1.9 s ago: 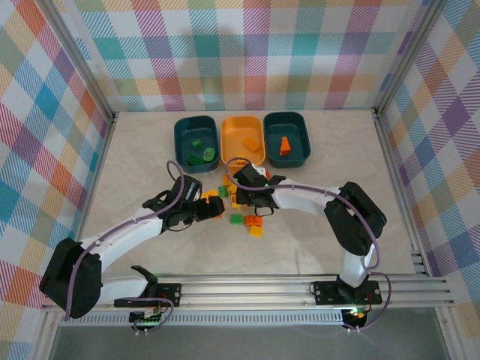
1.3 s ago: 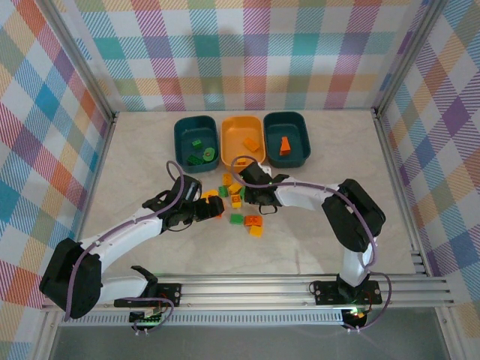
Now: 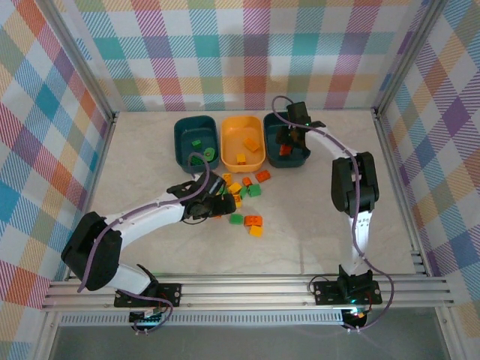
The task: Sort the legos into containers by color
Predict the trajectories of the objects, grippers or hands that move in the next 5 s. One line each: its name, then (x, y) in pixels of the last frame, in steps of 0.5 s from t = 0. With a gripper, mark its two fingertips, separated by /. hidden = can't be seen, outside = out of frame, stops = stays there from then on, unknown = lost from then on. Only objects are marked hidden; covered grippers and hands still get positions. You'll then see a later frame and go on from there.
yellow square brick: (256, 231) (256, 231) hidden hidden hidden hidden hidden hidden (250, 155) stops
robot's left gripper: (207, 210)/(229, 206) (206, 206)/(229, 201) (246, 224)/(265, 229) (246, 229)/(265, 236) (251, 229)/(263, 233) (254, 226)/(264, 230) (228, 183)/(237, 183) (238, 153)/(247, 152) (240, 146)/(255, 145) (214, 161)/(235, 156) (192, 208)/(214, 200)
robot's right gripper: (282, 138)/(294, 140) (282, 138)/(296, 140) (302, 187)/(318, 191) (310, 184)/(326, 191) (308, 184)/(321, 190) (307, 183)/(320, 190) (304, 184)/(316, 190) (301, 183)/(313, 190) (295, 185)/(309, 191) (254, 203)/(270, 198) (253, 229)/(269, 216)

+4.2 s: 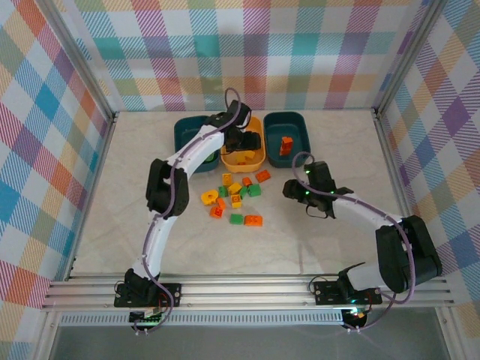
small orange brick: (287, 141) (287, 141) (287, 141) (287, 141) (287, 141) hidden hidden (281, 133) stops
orange sloped brick: (285, 147) (285, 147) (285, 147) (285, 147) (285, 147) (284, 148) (278, 141) stops
long orange brick: (253, 220) (253, 220) (253, 220) hidden hidden hidden (287, 146) (295, 152) stops
robot's left gripper: (239, 147)/(256, 146) (203, 187)/(224, 180) (192, 206)/(213, 197) (192, 207)/(213, 198) (195, 209)/(216, 201) (196, 213)/(218, 208) (198, 211)/(220, 206) (205, 210)/(227, 207) (226, 198)/(244, 197) (235, 200)/(248, 200) (233, 198)/(252, 198)
robot's right gripper: (286, 189)/(300, 193) (247, 218)/(264, 209) (253, 223)/(269, 211) (253, 211)/(261, 206) (260, 174)/(266, 172) (283, 145)/(289, 145) (280, 138)/(291, 138) (283, 146)/(296, 146) (296, 189)/(306, 190) stops

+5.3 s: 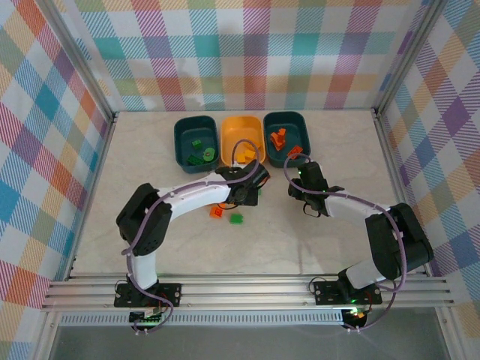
robot's left gripper: (231, 196)/(249, 197) (228, 196)/(244, 198) (232, 199)/(240, 201) (233, 171)/(241, 172) (240, 143)/(247, 142) (233, 150)/(250, 149) (187, 189)/(212, 181) (181, 214)/(203, 202) (185, 215)/(207, 204) (181, 214)/(203, 202) (175, 222)/(192, 206)
robot's right gripper: (294, 186)/(304, 188) (293, 186)/(304, 188) (293, 186)/(304, 189) (292, 187)/(302, 189) (287, 186)/(298, 189) (281, 188)/(295, 189) (246, 190)/(262, 186) (249, 188)/(263, 183) (255, 189)/(268, 185) (259, 187)/(268, 185) (216, 151)/(226, 148)

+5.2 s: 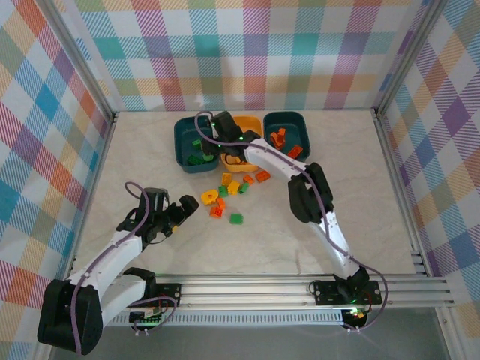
robot's left gripper: (179, 221)/(195, 205) (180, 219)/(197, 204) (184, 210)/(201, 199) (192, 209)/(208, 207) (191, 208)/(207, 207) (200, 198)/(217, 199) (205, 191)/(219, 191) (200, 195)/(214, 194) (200, 192)/(211, 190) (225, 146)/(236, 144) (236, 149)/(248, 149)
robot's right gripper: (206, 145)/(215, 143) (202, 148)/(213, 144) (219, 153)/(232, 149) (261, 185)/(275, 181) (265, 183)/(280, 180) (264, 184)/(279, 181) (264, 184)/(278, 181) (264, 184)/(278, 182) (264, 185)/(278, 182) (277, 185)/(291, 185) (281, 182)/(296, 183)

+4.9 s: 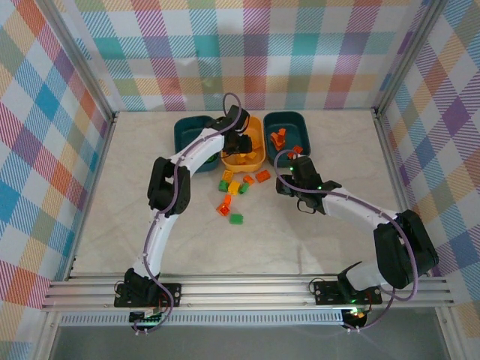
green rectangular brick: (236, 219) (236, 219) (236, 219) hidden hidden hidden hidden hidden hidden hidden (199, 160)
robot's left gripper: (238, 149)/(247, 149) (226, 151)/(248, 150) (164, 215)/(185, 200) (169, 217)/(188, 201) (171, 213)/(190, 197) (173, 214)/(191, 198) (170, 212)/(188, 195) (166, 224)/(181, 204) (167, 223)/(182, 204) (173, 216)/(191, 200) (184, 220)/(201, 204)
robot's right gripper: (281, 182)/(296, 183) (276, 182)/(292, 182) (233, 211)/(248, 202) (238, 228)/(251, 215) (239, 211)/(252, 200) (238, 205)/(244, 201) (224, 180)/(230, 176) (199, 157)/(205, 154) (196, 155)/(202, 151) (203, 158)/(215, 151) (219, 208)/(236, 196)

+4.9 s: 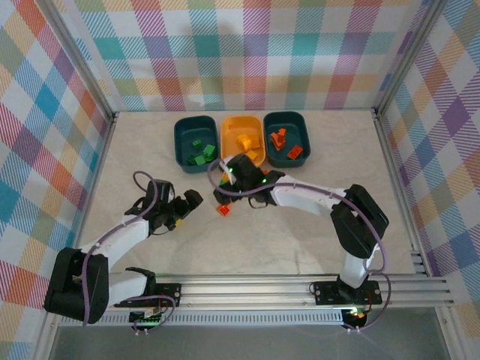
orange square brick: (223, 210) hidden hidden hidden hidden hidden hidden (282, 151) stops
robot's left gripper: (182, 216)/(199, 201) (183, 217)/(199, 201) (182, 221)/(198, 204) (182, 220)/(199, 203) (195, 216)/(214, 202) (203, 213)/(223, 202) (203, 214)/(224, 202) (203, 213)/(224, 201) (216, 196)/(235, 195) (219, 202)/(232, 204) (224, 201)/(230, 202)
robot's right gripper: (219, 193)/(236, 181) (220, 219)/(236, 207) (222, 211)/(230, 206) (227, 211)/(233, 207) (246, 179)/(253, 176) (272, 144)/(279, 144) (283, 140)/(289, 141) (279, 142)/(292, 144) (287, 164)/(300, 166) (292, 181)/(305, 185) (291, 182)/(303, 186)

